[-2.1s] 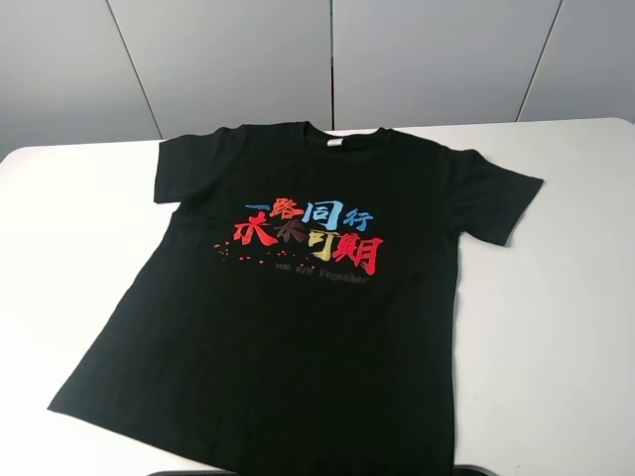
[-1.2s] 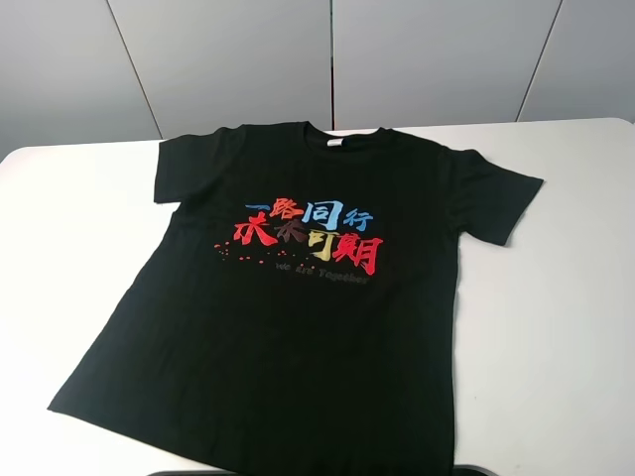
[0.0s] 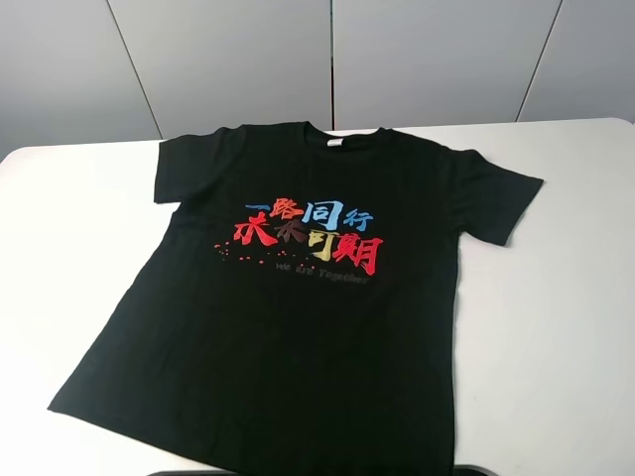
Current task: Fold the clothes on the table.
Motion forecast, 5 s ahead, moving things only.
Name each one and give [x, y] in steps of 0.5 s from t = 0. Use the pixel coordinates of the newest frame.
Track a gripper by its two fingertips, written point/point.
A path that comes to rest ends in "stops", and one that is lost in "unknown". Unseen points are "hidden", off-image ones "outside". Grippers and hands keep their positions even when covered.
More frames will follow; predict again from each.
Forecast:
left gripper: outside outside [46, 127]/[37, 142] [146, 190]/[135, 199] [182, 213]/[171, 220] [202, 226]/[192, 232] [208, 228]/[196, 237] [201, 223]/[187, 238] [201, 221]/[187, 238] [201, 228]/[190, 242] [200, 236]/[194, 244]
right gripper: outside outside [569, 160]/[576, 183] [484, 200]/[491, 216] [442, 223]/[450, 235] [419, 235]/[428, 246] [393, 275]/[403, 285] [390, 286]/[401, 298] [393, 279]/[406, 295] [396, 291]/[409, 304] [399, 295]/[407, 302]

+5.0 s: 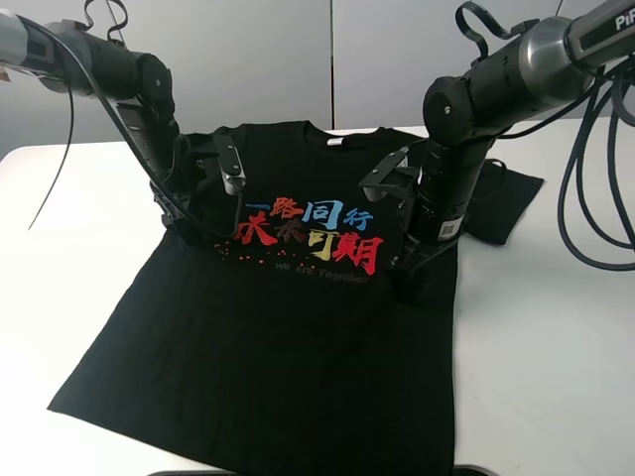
black printed T-shirt: [296, 291] [294, 290] [306, 277] [330, 237] [348, 185] [354, 186] [350, 258] [356, 307] [359, 297] [357, 297] [355, 302]
left gripper: [200, 236]/[193, 245] [199, 232]/[194, 237] [203, 211]/[198, 216] [208, 162]/[203, 167] [208, 106]/[203, 112] [199, 112]/[193, 119] [147, 187]/[140, 197] [134, 266]/[127, 277] [186, 241]/[179, 250] [214, 251]/[208, 259] [232, 235]/[206, 258]
right gripper: [399, 296]/[407, 303] [402, 285]/[407, 290] [411, 256]/[417, 261] [435, 199]/[441, 203] [477, 156]/[483, 160] [522, 193]/[529, 199] [535, 250]/[542, 259] [530, 328]/[537, 337] [519, 285]/[526, 293] [478, 291]/[485, 297] [445, 262]/[467, 288]

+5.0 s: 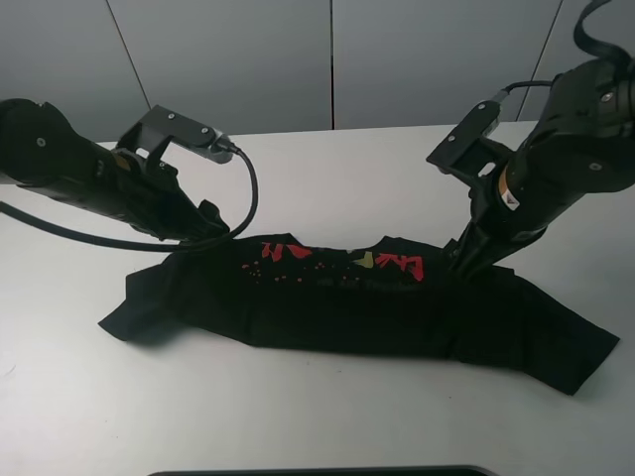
black printed T-shirt: [355, 302] [355, 302] [355, 302] [355, 302] [354, 302] [349, 298] [347, 292] [377, 287] [418, 276] [396, 274] [368, 277]
left gripper: [233, 233]/[205, 258] [211, 249]/[193, 268] [189, 266]/[182, 278] [188, 269]/[182, 279] [188, 269]/[182, 279] [188, 269]/[182, 279] [190, 271]/[184, 281] [192, 273]/[186, 283] stops
right gripper: [443, 260]/[466, 287] [457, 265]/[474, 292] [472, 271]/[482, 297] [479, 293]/[487, 322] [468, 299]/[475, 321] [464, 298]/[469, 311] [463, 288]/[467, 297] [491, 268]/[495, 277] [530, 233]/[535, 241] [473, 217]/[478, 224] [408, 221]/[413, 227]

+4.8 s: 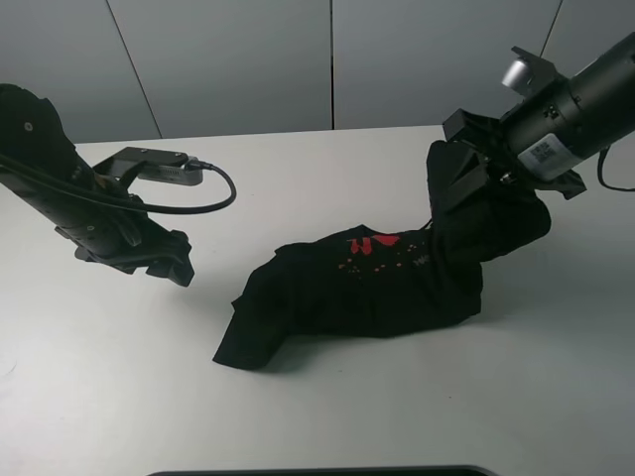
black printed T-shirt: [382, 273] [347, 284] [324, 292] stops
left gripper: [193, 274]/[188, 285] [193, 274]/[188, 285] [193, 274]/[188, 285] [193, 274]/[188, 285] [193, 274]/[188, 285] [193, 275]/[188, 286] [193, 275]/[188, 286] [163, 189]/[158, 205] [41, 158]/[35, 181] outside outside
right gripper: [439, 207]/[443, 213] [363, 241]/[368, 248] [299, 260]/[304, 267] [273, 262]/[280, 273] [272, 272]/[284, 288] [271, 282]/[287, 304] [254, 275]/[270, 305] [331, 185]/[344, 209] [521, 139]/[529, 166] [619, 270]/[626, 300] outside

